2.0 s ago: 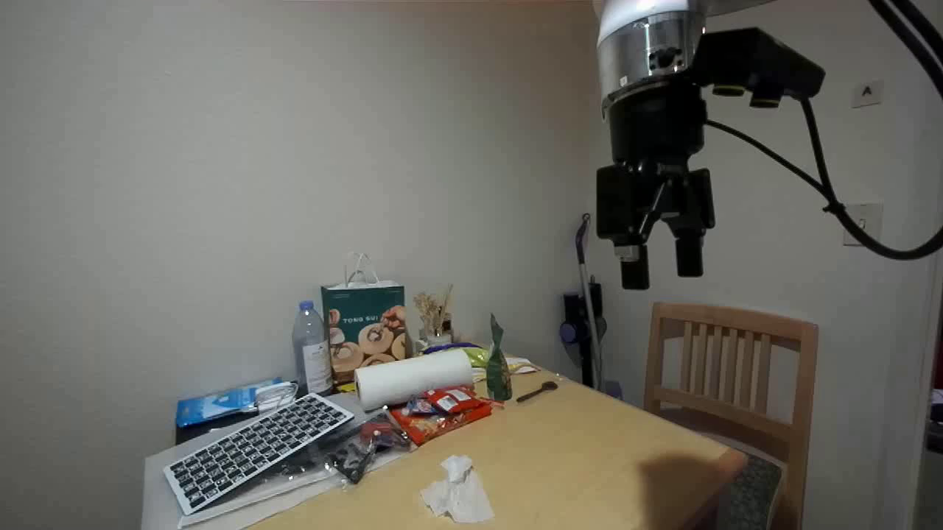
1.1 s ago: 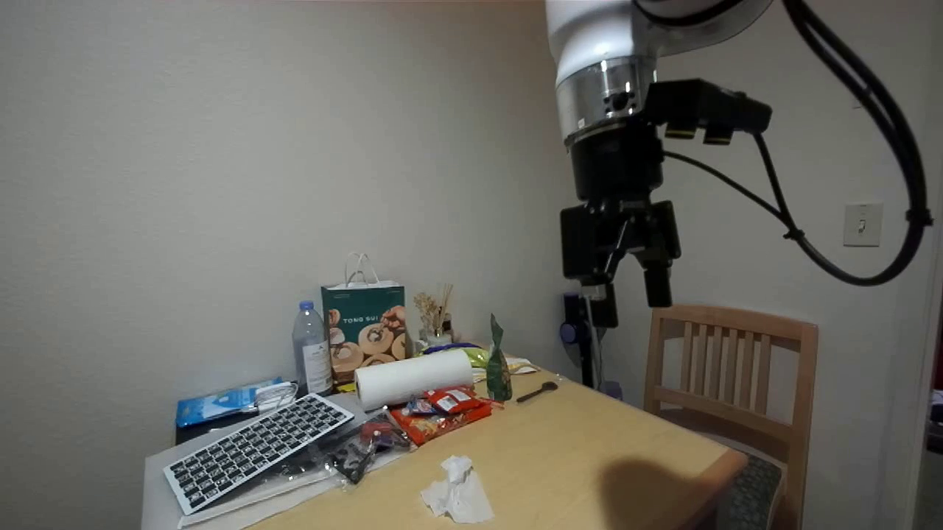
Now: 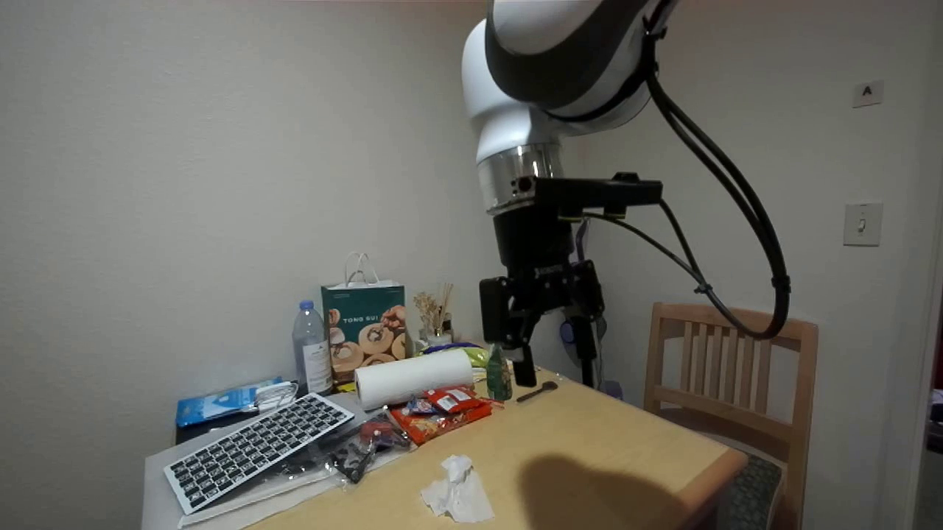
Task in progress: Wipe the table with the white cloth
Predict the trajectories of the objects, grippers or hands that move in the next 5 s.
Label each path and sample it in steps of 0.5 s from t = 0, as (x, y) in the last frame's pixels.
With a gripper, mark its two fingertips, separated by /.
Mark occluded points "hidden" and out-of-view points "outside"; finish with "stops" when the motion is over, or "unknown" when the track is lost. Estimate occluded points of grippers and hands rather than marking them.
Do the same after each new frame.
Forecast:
gripper: (587, 360)/(531, 385) (612, 410)/(570, 441) (587, 415)/(542, 446) (515, 497)/outside (507, 485)/(448, 517) (491, 438)/(437, 460) (486, 434)/(434, 455) (480, 433)/(431, 453) (478, 447)/(429, 467) (484, 455)/(433, 472) (473, 461)/(422, 469)

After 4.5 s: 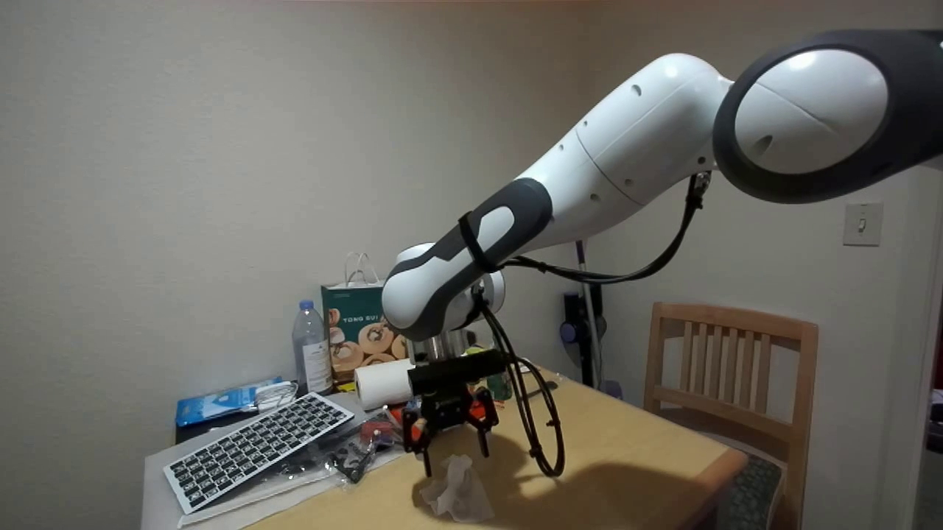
white cloth: (458, 492) (458, 492) (458, 492) (460, 493) (460, 493) (460, 493) (460, 492) (474, 509) (480, 513) (494, 491) (498, 488)
gripper: (484, 455)/(433, 473) (473, 460)/(422, 469) (492, 482)/(441, 489) (486, 500)/(459, 504) (488, 498)/(449, 505) (478, 488)/(427, 493) (469, 489)/(445, 491) (472, 507)/(471, 507) (484, 512)/(483, 512) (490, 481)/(489, 481) (493, 480)/(492, 480)

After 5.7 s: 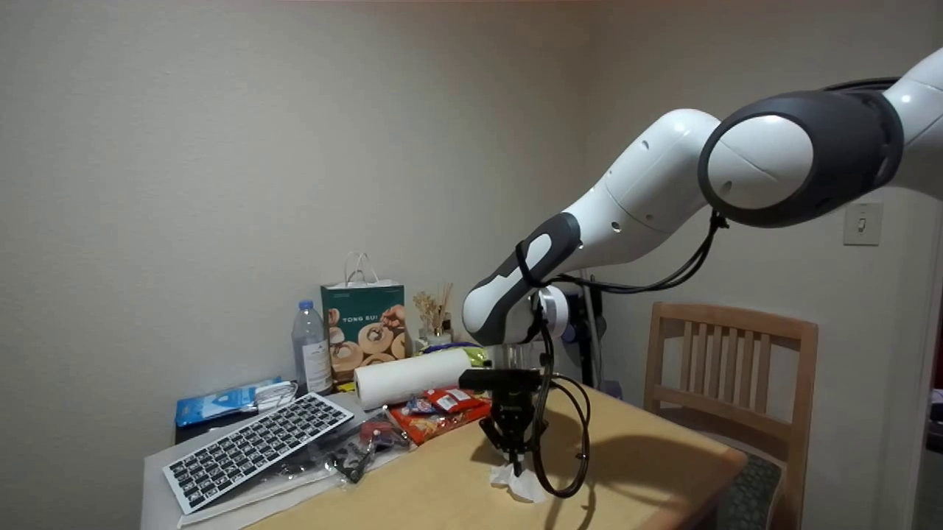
white cloth: (517, 480) (520, 480) (548, 463) (573, 446) (585, 432) (613, 415) (640, 416) (655, 418) (648, 425) (630, 434) (616, 445)
gripper: (517, 475)/(516, 475) (520, 474)/(519, 474) (546, 461)/(545, 461) (572, 446)/(571, 446) (586, 423)/(586, 423) (605, 413)/(605, 412) (628, 415)/(627, 415) (660, 419)/(660, 419) (643, 426)/(643, 426) (622, 437)/(621, 436) (613, 442)/(612, 441)

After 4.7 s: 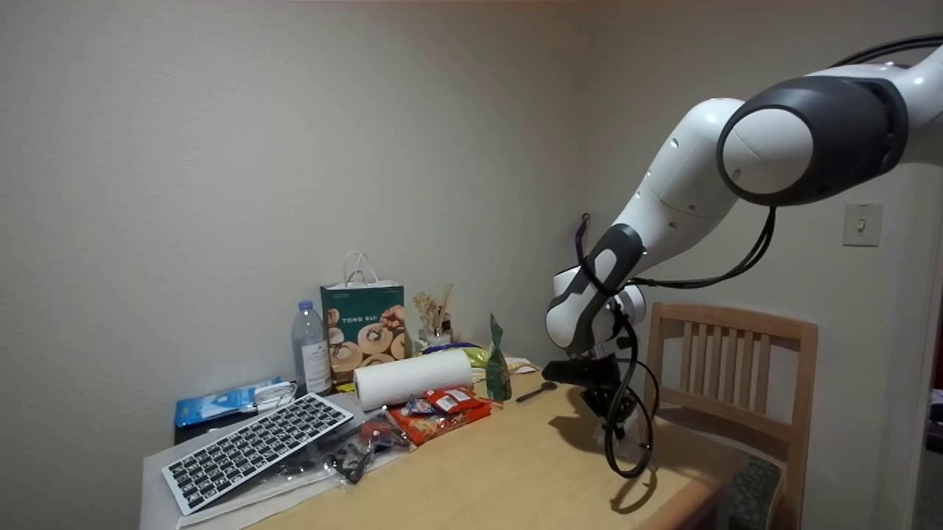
white cloth: (622, 439) (611, 451) (600, 464) (578, 485) (557, 502) (541, 520) hidden hidden hidden (551, 495) (570, 481)
gripper: (621, 436)/(620, 436) (603, 452)/(602, 452) (597, 457)/(596, 457) (564, 479)/(563, 479) (554, 485)/(554, 485) (513, 525)/(513, 526) (502, 528)/(502, 529) outside (508, 503)/(507, 503) (538, 485)/(537, 485) (591, 458)/(590, 458)

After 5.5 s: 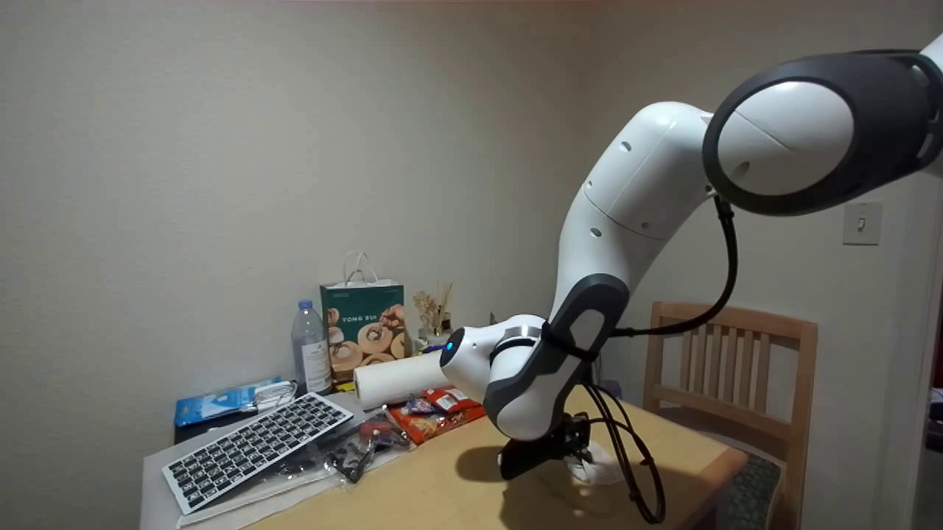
white cloth: (592, 465) (601, 457) (610, 448) (636, 444) (648, 441) (639, 443) (609, 458) (603, 462) (570, 473) (553, 461) (544, 445)
gripper: (588, 458)/(588, 458) (596, 454)/(595, 455) (610, 444)/(609, 444) (644, 441)/(644, 441) (654, 438)/(653, 439) (645, 441)/(644, 441) (609, 454)/(608, 455) (603, 457)/(603, 457) (562, 469)/(561, 470) (551, 449)/(551, 450) (530, 439)/(530, 440)

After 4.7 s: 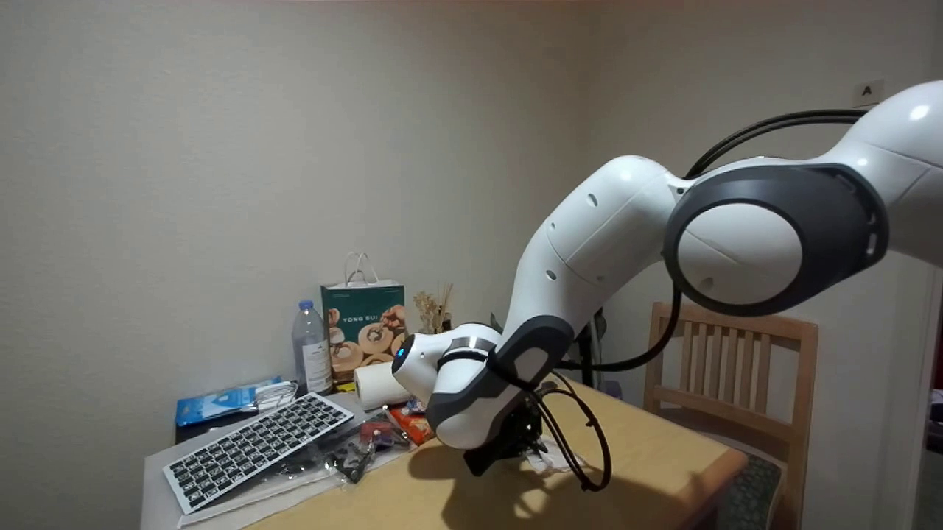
white cloth: (548, 456) (543, 440) (547, 442) (555, 442) (556, 442) hidden hidden hidden hidden hidden (439, 518)
gripper: (544, 449)/(543, 449) (531, 435)/(530, 435) (536, 437)/(535, 437) (547, 437)/(547, 438) (546, 437)/(546, 438) (540, 442)/(540, 443) (516, 467)/(516, 468) (493, 476)/(493, 477) (451, 498)/(453, 505) (440, 463)/(445, 499) (453, 423)/(448, 482)

